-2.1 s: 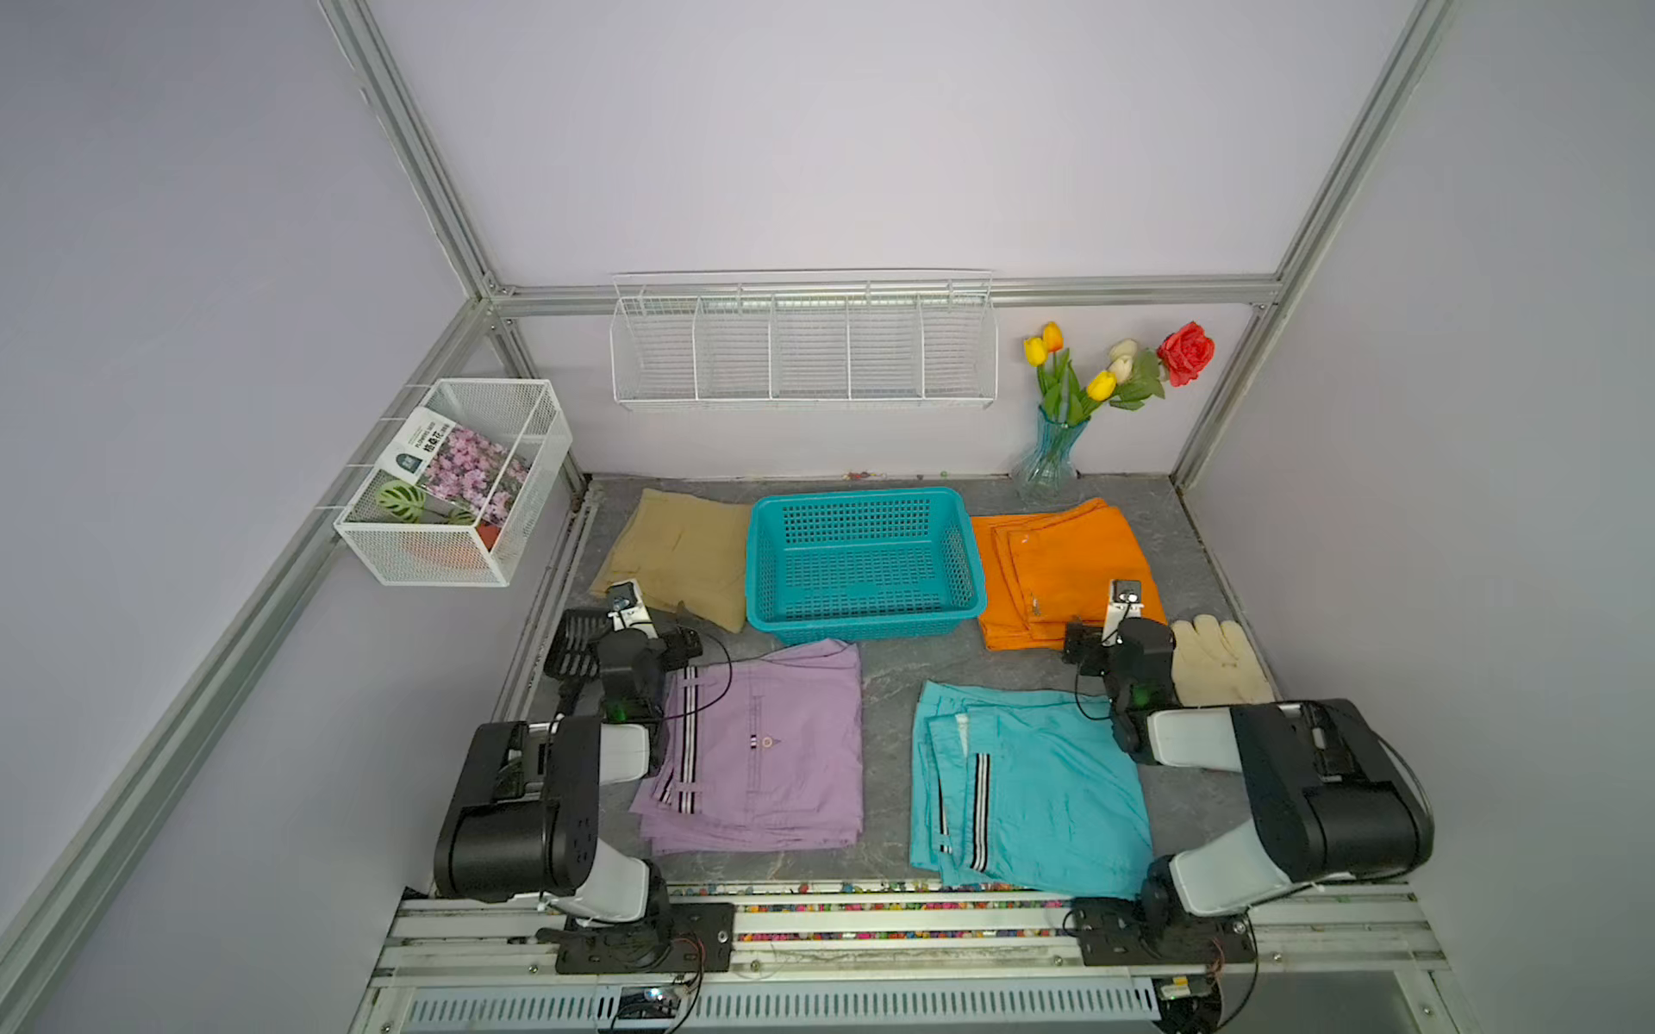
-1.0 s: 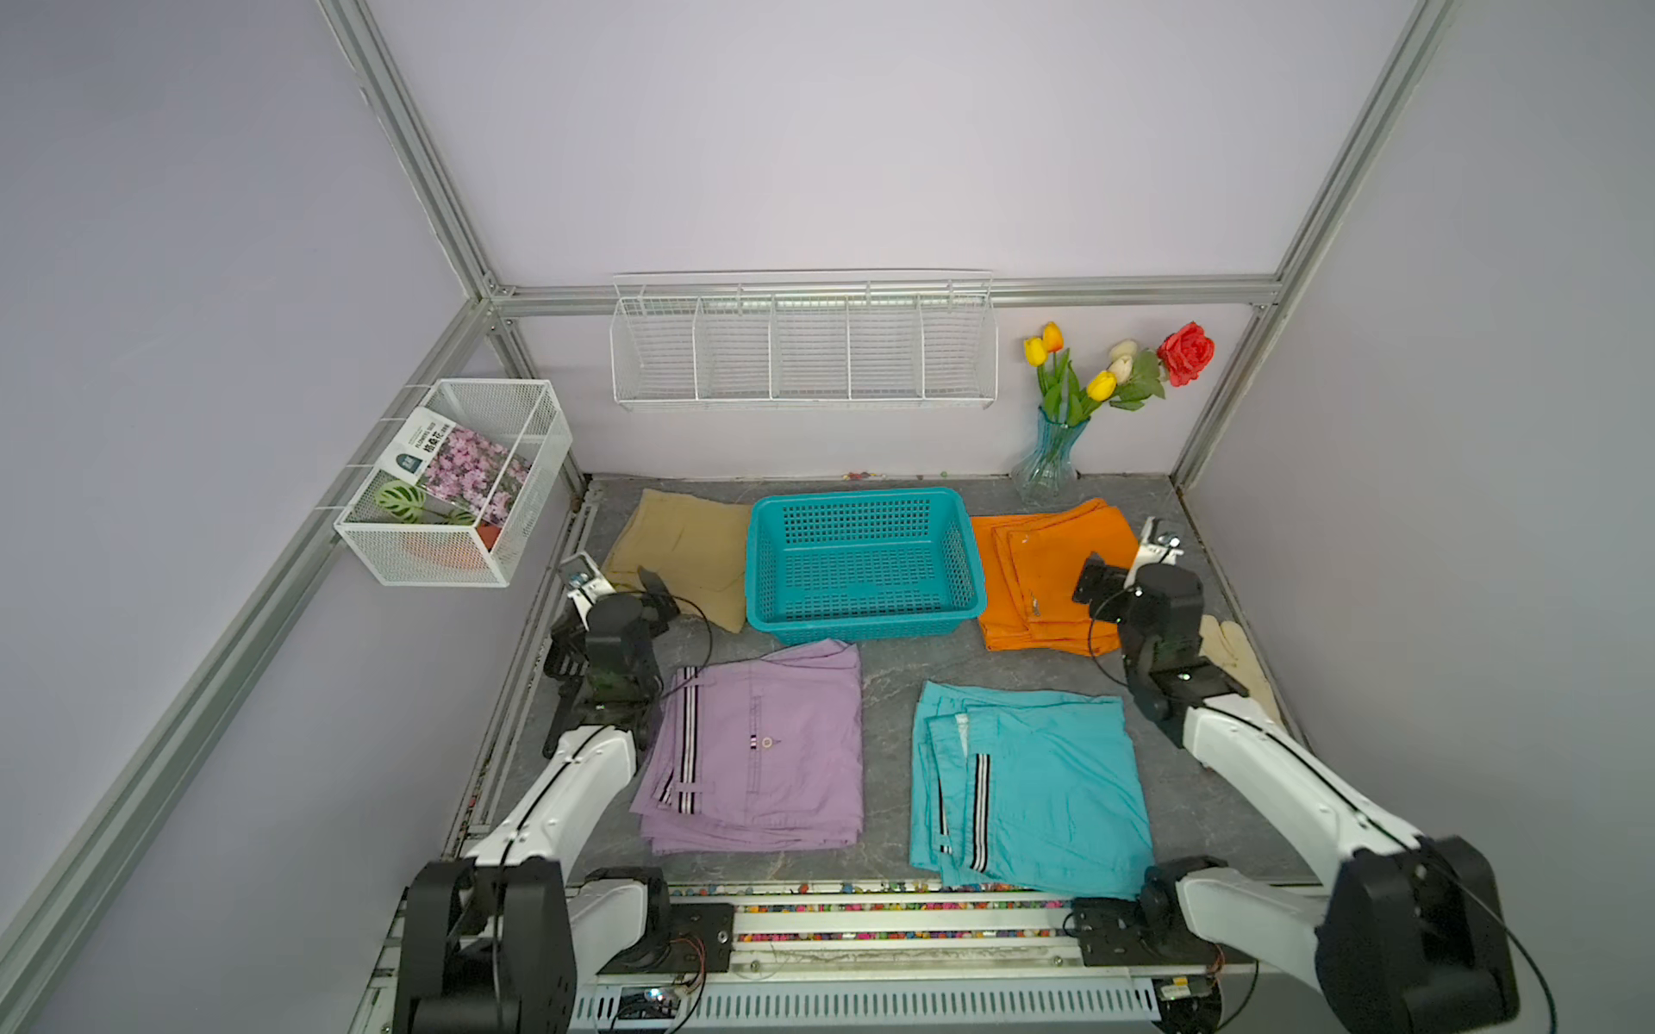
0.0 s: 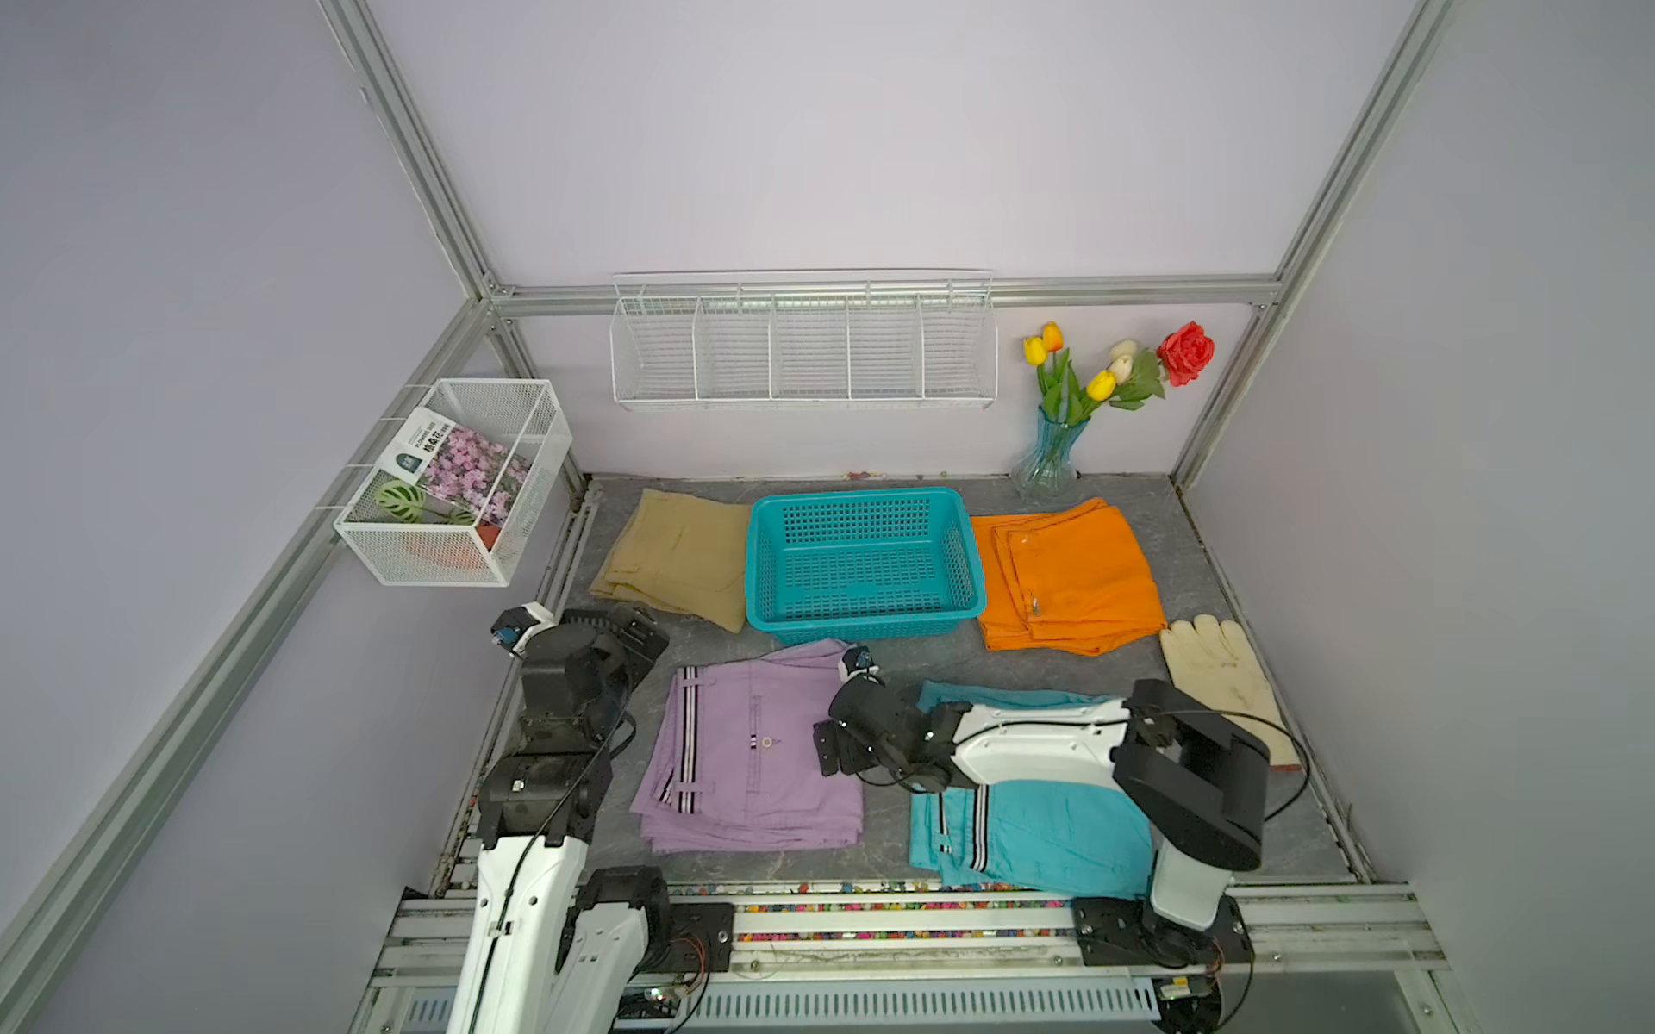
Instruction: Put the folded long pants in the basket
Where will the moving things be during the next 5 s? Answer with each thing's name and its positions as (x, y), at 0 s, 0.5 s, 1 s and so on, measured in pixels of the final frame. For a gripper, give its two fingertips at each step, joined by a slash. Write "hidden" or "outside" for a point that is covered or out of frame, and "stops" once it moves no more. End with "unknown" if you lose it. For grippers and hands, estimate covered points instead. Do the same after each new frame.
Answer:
folded purple pants: (753, 747) (756, 747) (773, 747) (794, 742) (794, 742) (794, 742) (799, 749) (807, 706) (854, 604) (864, 541) (864, 547)
robot's left gripper: (597, 663)/(643, 606) (604, 677)/(648, 618) (643, 691)/(689, 635) (691, 759)/(733, 707) (683, 754)/(725, 702) (719, 724)/(742, 695) (723, 736)/(726, 732) (721, 681)/(724, 677) (762, 575)/(765, 571) (793, 510)/(796, 507) (795, 533)/(798, 529)
robot's right gripper: (815, 738)/(874, 721) (809, 731)/(855, 723) (854, 723)/(861, 722) (870, 720)/(877, 719) (870, 720)/(876, 719) (868, 721)/(875, 720) (866, 723)/(872, 722) (867, 691)/(874, 689) (937, 573)/(944, 572) (928, 501)/(933, 502) (925, 533)/(930, 534)

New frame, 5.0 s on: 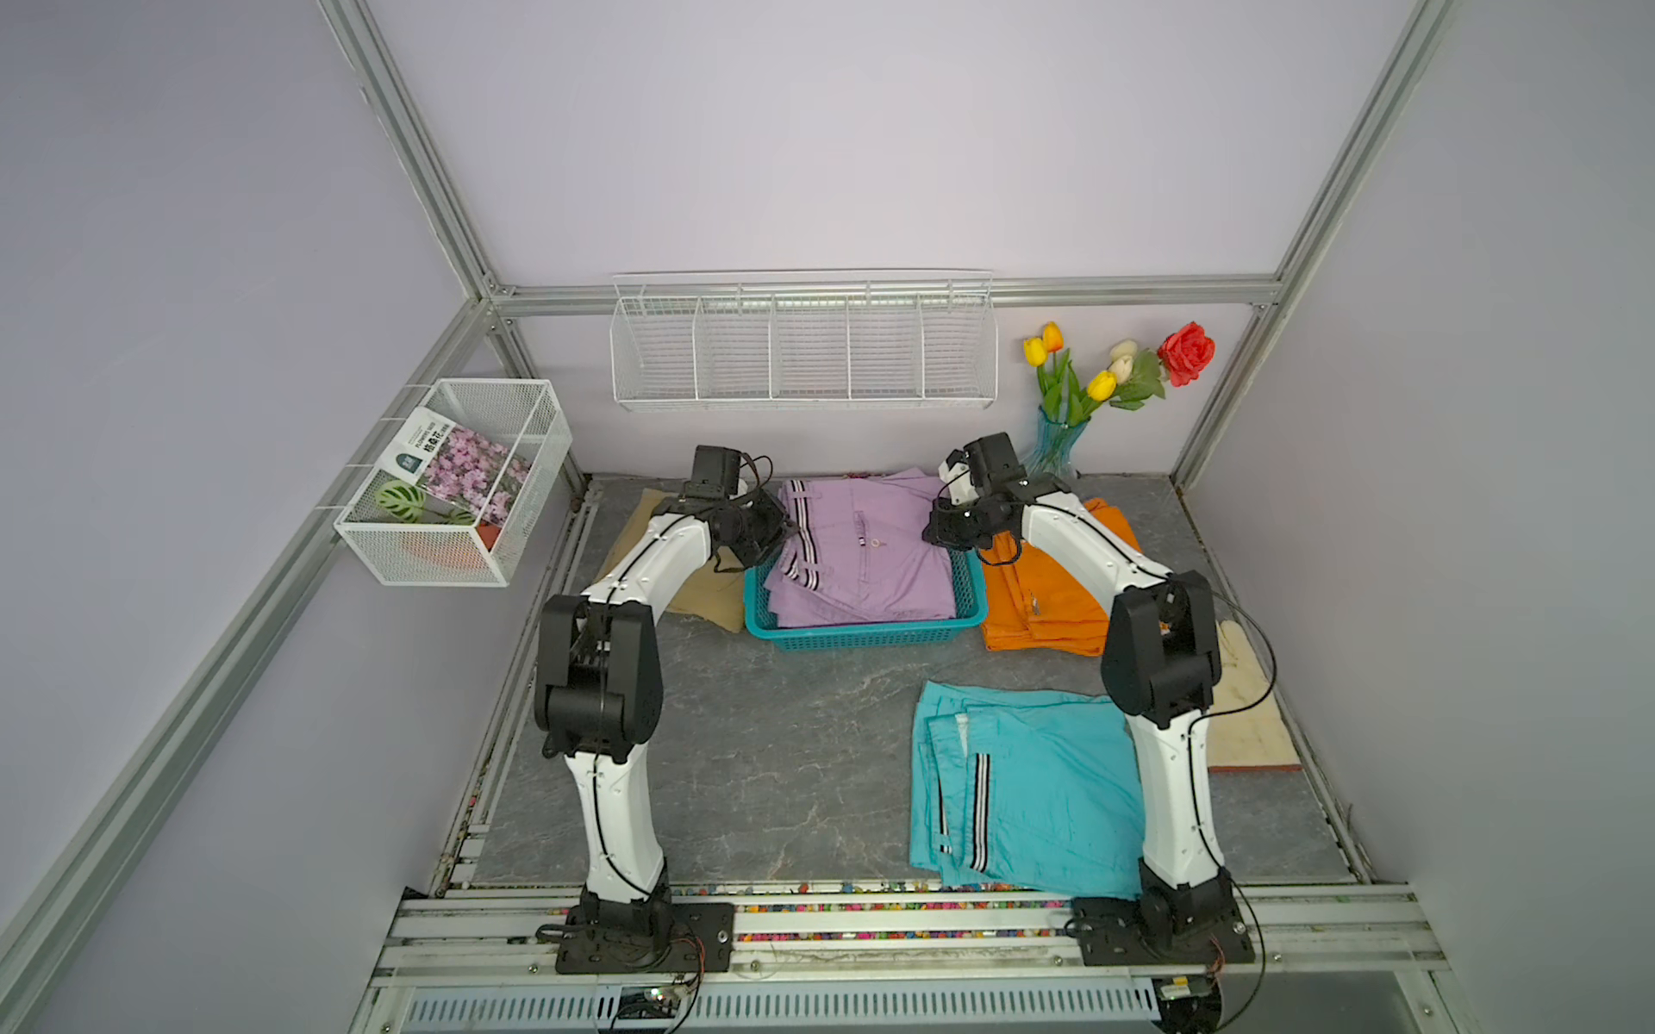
folded turquoise pants: (1029, 786) (1029, 786) (1029, 786) (1029, 786) (1029, 786) (1029, 786) (1029, 786) (1020, 785) (976, 779) (931, 773) (906, 773)
robot's left gripper: (796, 532)/(799, 528) (796, 545)/(799, 541) (796, 578)/(800, 574) (788, 568)/(791, 564) (776, 572)/(788, 560) (757, 555)/(786, 528) (789, 665)/(824, 646) (892, 765)/(930, 757) (942, 775)/(964, 771) (893, 768)/(898, 766) (807, 770)/(813, 769)
robot's right gripper: (926, 534)/(931, 535) (936, 535)/(941, 536) (928, 575)/(934, 576) (923, 550)/(929, 550) (912, 555)/(921, 556) (913, 529)/(954, 529) (1016, 636)/(1068, 636) (1084, 720)/(1147, 739) (1084, 731)/(1146, 755) (1066, 740)/(1124, 760) (995, 759)/(1037, 767)

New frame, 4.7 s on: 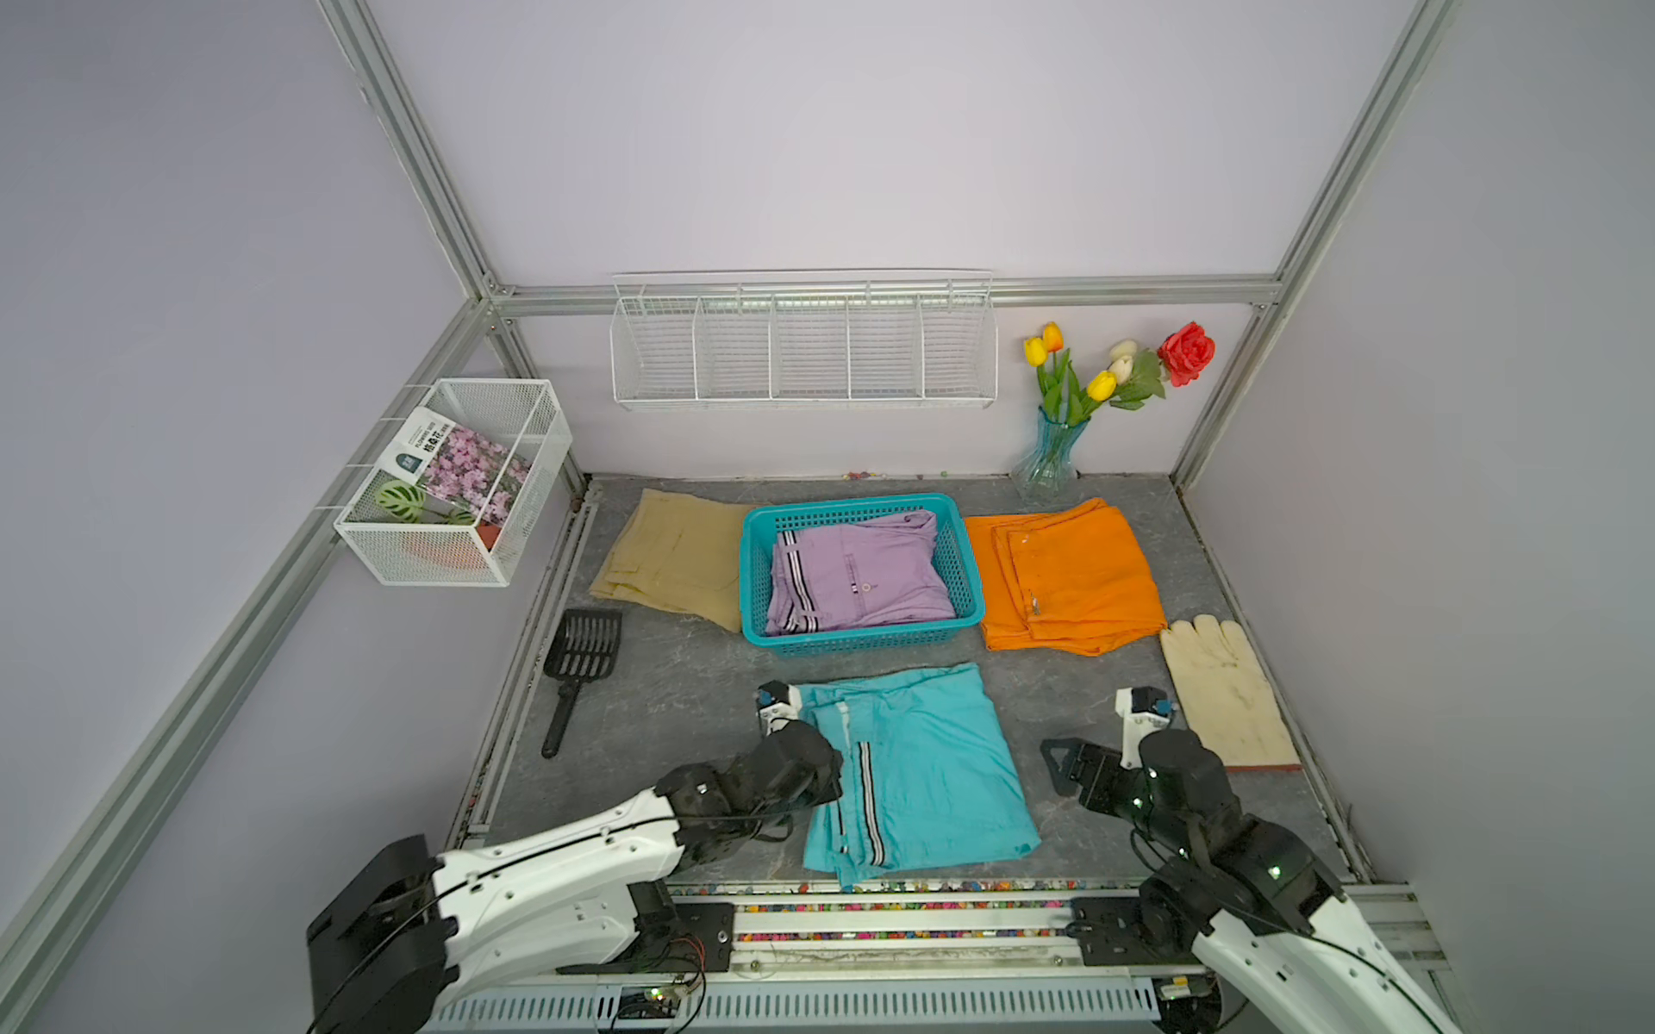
folded turquoise pants: (913, 770) (901, 775) (890, 778) (880, 767) (872, 711) (864, 654) (877, 587) (864, 564) (860, 553) (863, 565) (859, 569)
robot's left gripper: (833, 761)/(839, 759) (803, 775)/(810, 774) (802, 772)/(808, 771) (798, 769)/(804, 768) (809, 712)/(816, 711) (779, 640)/(786, 638) (791, 580)/(797, 577) (782, 515)/(788, 512) (791, 538)/(797, 536) (792, 562)/(797, 560) (767, 576)/(812, 549)
robot's right gripper: (1044, 745)/(1095, 758) (976, 756)/(1016, 764) (944, 728)/(977, 733) (939, 748)/(941, 748) (942, 698)/(946, 697) (929, 625)/(934, 624) (933, 556)/(938, 557) (909, 514)/(913, 515) (915, 532)/(918, 533) (922, 559)/(926, 560) (914, 545)/(941, 550)

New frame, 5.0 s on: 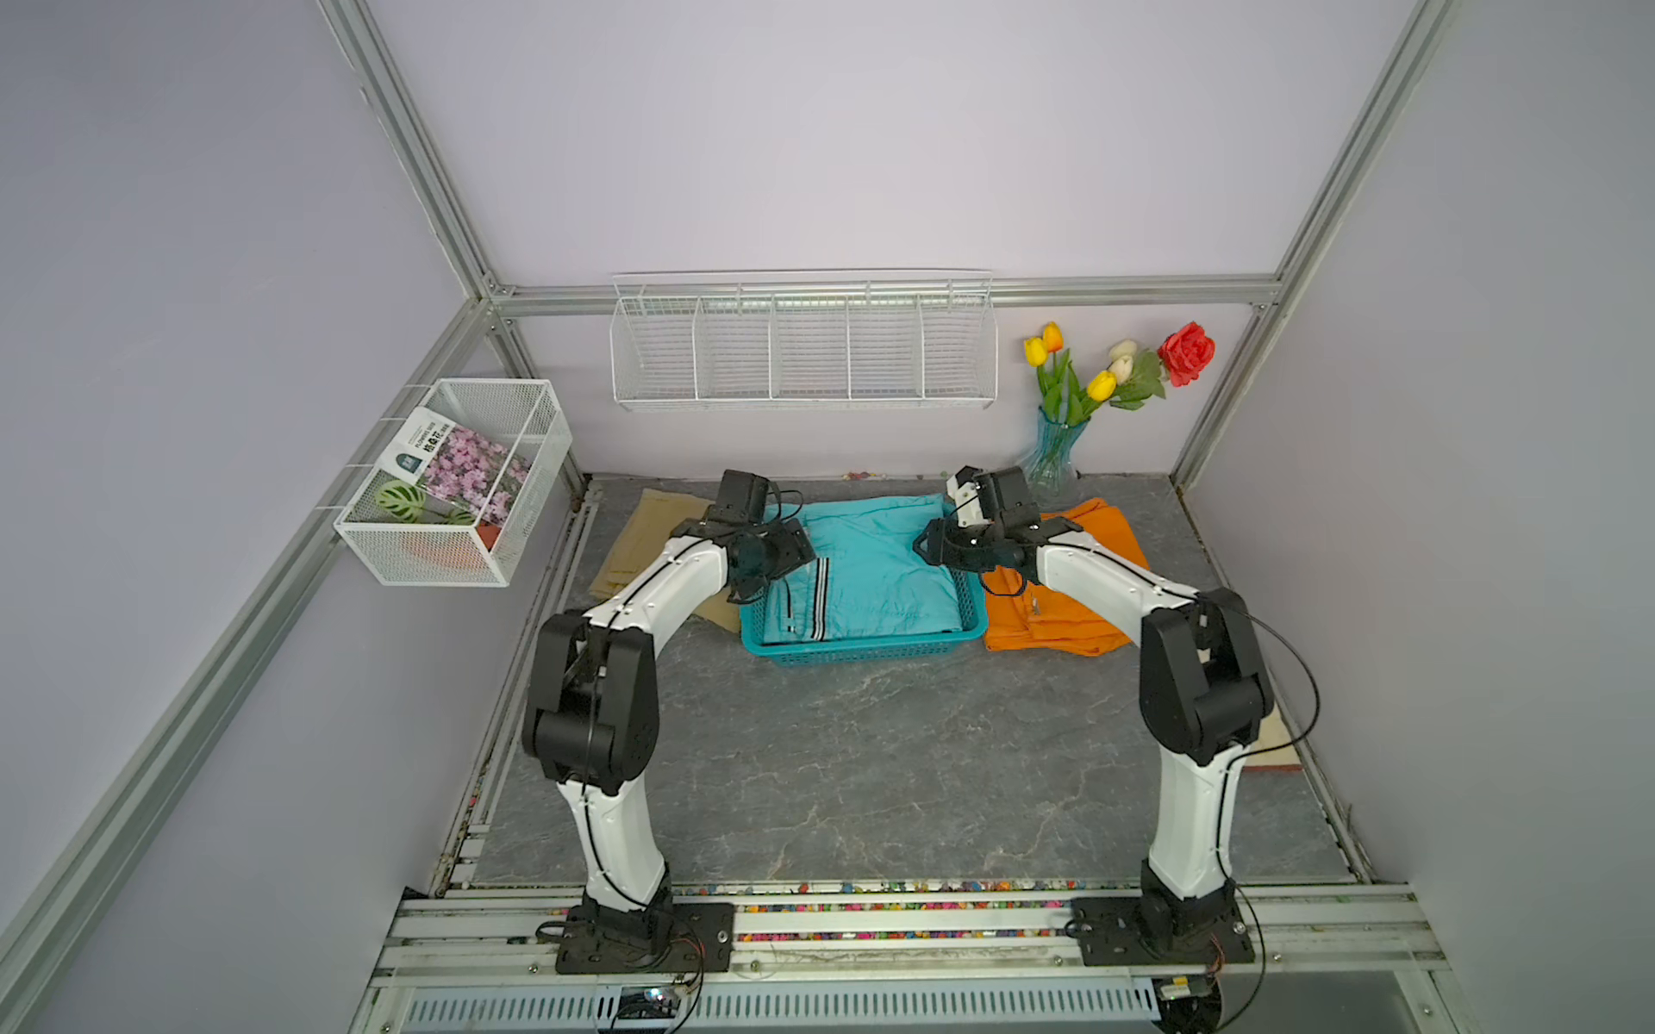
folded khaki pants: (675, 556) (675, 556) (675, 556) (675, 556) (675, 556) (670, 631) (667, 692) (667, 711) (667, 711) (683, 724) (742, 758)
black slotted scoop: hidden hidden (577, 672) (577, 672) (577, 672) (539, 735) (515, 786) (515, 801) stops
robot's left gripper: (767, 576)/(812, 549) (695, 606)/(745, 564) (666, 679)/(694, 626) (674, 635)/(695, 590) (688, 604)/(689, 602) (675, 669)/(676, 665) (665, 741)/(666, 738) (677, 763)/(678, 760) (679, 767)/(681, 764) (666, 777)/(686, 732) (662, 734)/(691, 686)
robot's right gripper: (914, 545)/(941, 550) (906, 527)/(949, 528) (907, 597)/(953, 586) (911, 596)/(958, 584) (907, 601)/(953, 588) (902, 638)/(948, 621) (849, 736)/(898, 706) (767, 748)/(819, 726) (723, 713)/(771, 705) (745, 707)/(748, 707) (829, 756)/(832, 755)

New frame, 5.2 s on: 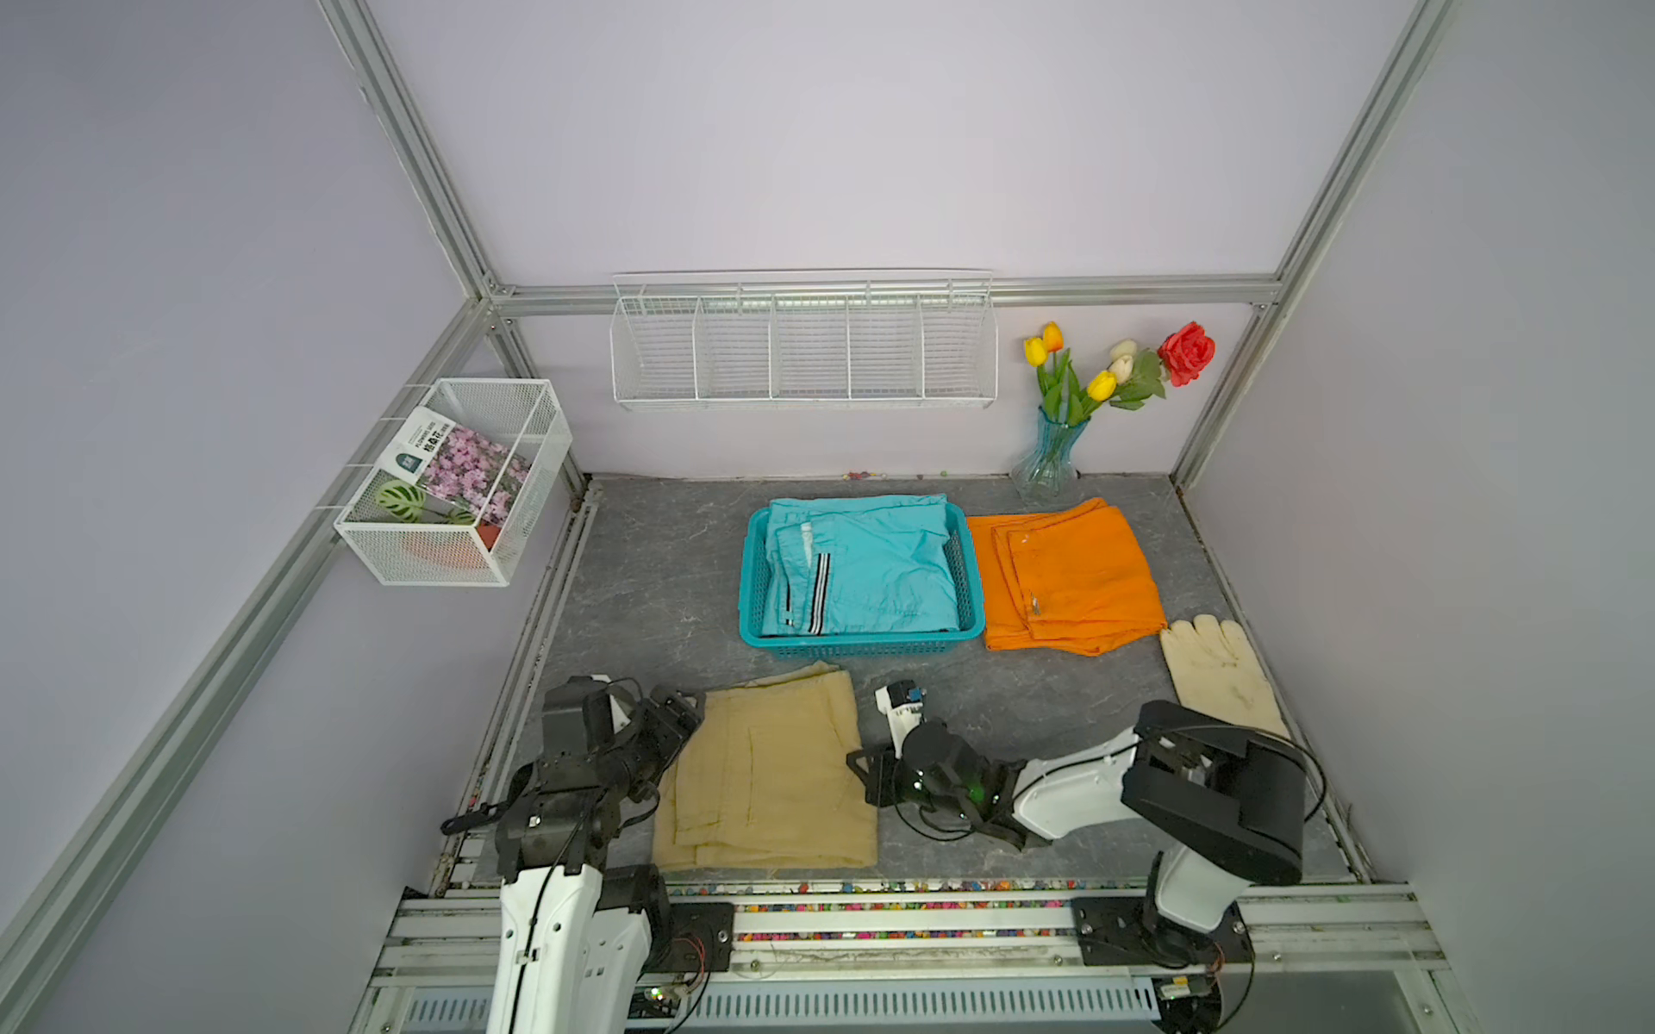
folded khaki pants: (765, 770) (797, 768) (808, 768) (814, 770) (811, 769) (795, 752) (824, 668) (852, 579) (861, 555) stops
robot's left gripper: (669, 745)/(702, 693) (672, 778)/(708, 719) (695, 754)/(730, 706) (713, 767)/(735, 737) (728, 758)/(731, 754) (724, 714)/(728, 709) (733, 657)/(736, 652) (774, 540)/(777, 535) (785, 541)/(788, 537) (778, 545)/(782, 540) (773, 568)/(795, 541)
robot's right gripper: (848, 759)/(851, 758) (878, 752)/(881, 752) (890, 754)/(894, 753) (892, 755)/(895, 754) (888, 756)/(892, 755) (871, 745)/(875, 743) (918, 647)/(922, 646) (942, 537)/(945, 538) (933, 545)/(935, 546) (935, 546)/(938, 547) (918, 556)/(949, 564)

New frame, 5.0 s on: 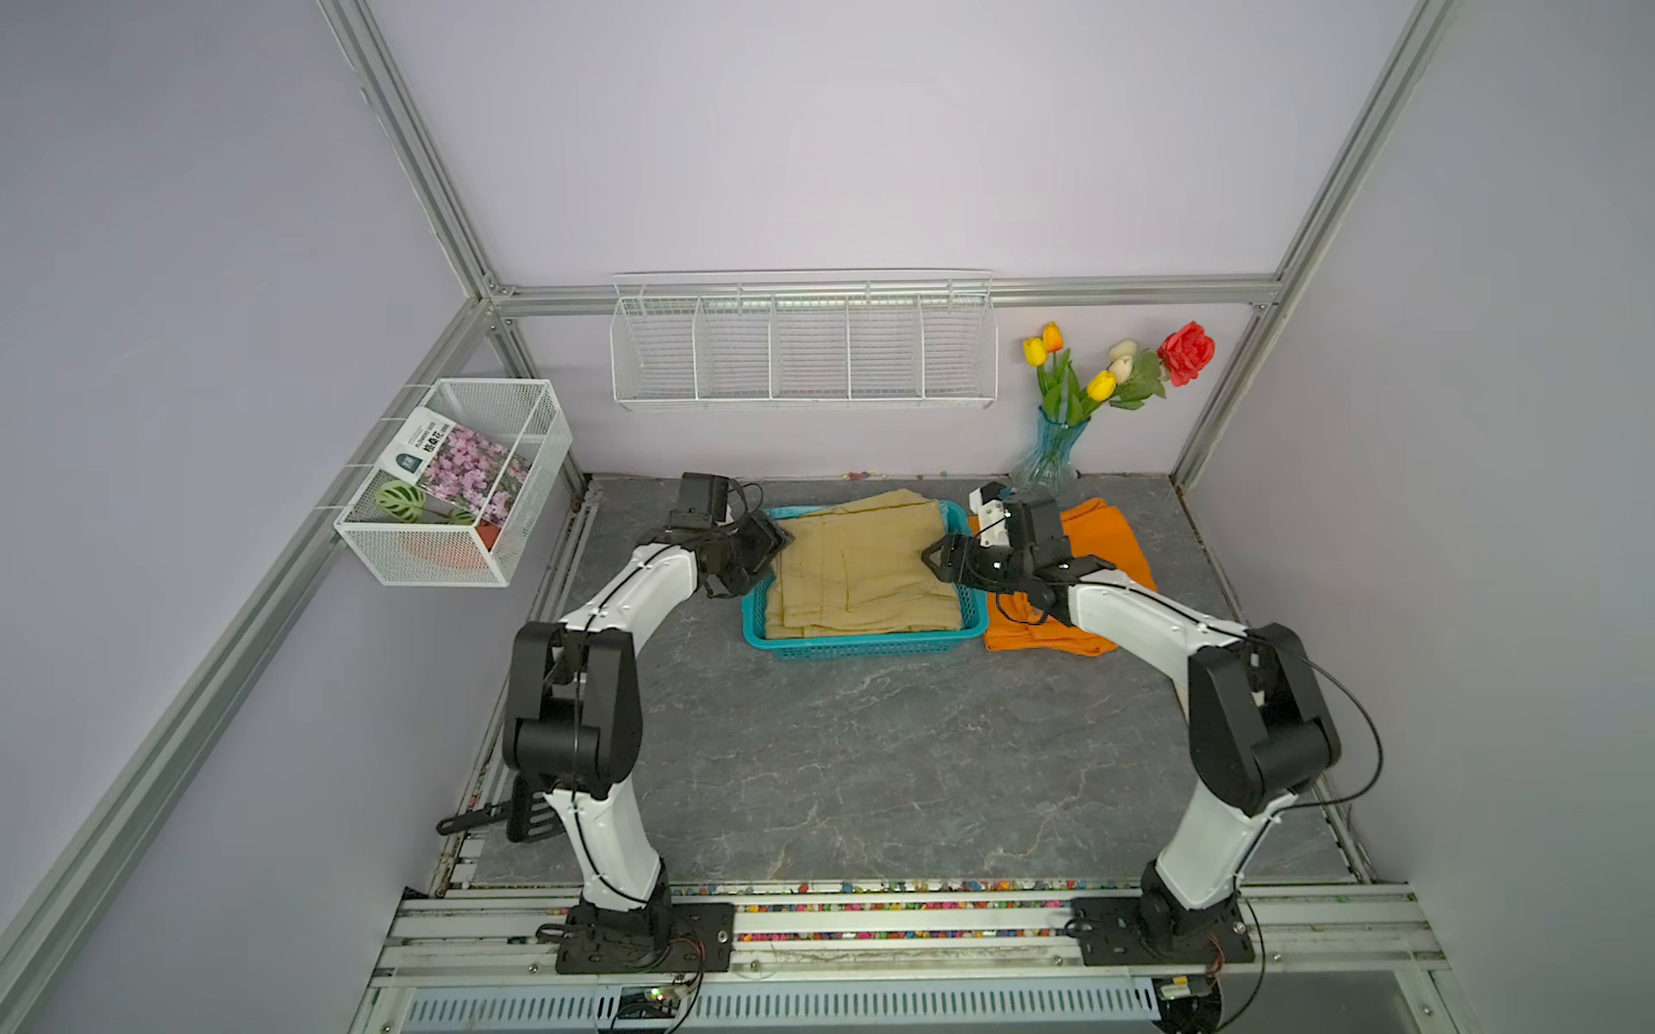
folded orange pants: (1065, 576) (1065, 576) (1065, 576) (1065, 576) (1068, 607) (1086, 677) (1069, 695) (1049, 716) (1027, 723) (1003, 727) (988, 722)
robot's left gripper: (770, 568)/(795, 537) (856, 616)/(905, 593) (881, 701)/(929, 680) (826, 743)/(870, 721) (805, 734)/(849, 711) (828, 745)/(874, 722) (868, 750)/(917, 729) (896, 715)/(942, 690) (903, 676)/(947, 654) (880, 710)/(927, 685) (880, 735)/(926, 709)
robot's right gripper: (923, 555)/(955, 562) (1025, 574)/(1073, 588) (1077, 672)/(1118, 717) (1071, 603)/(1096, 646) (1082, 645)/(1085, 650) (1115, 711)/(1119, 716) (1088, 736)/(1092, 741) (1063, 774)/(1068, 778) (1029, 787)/(1034, 790) (1026, 783)/(1031, 786) (1012, 779)/(1017, 781)

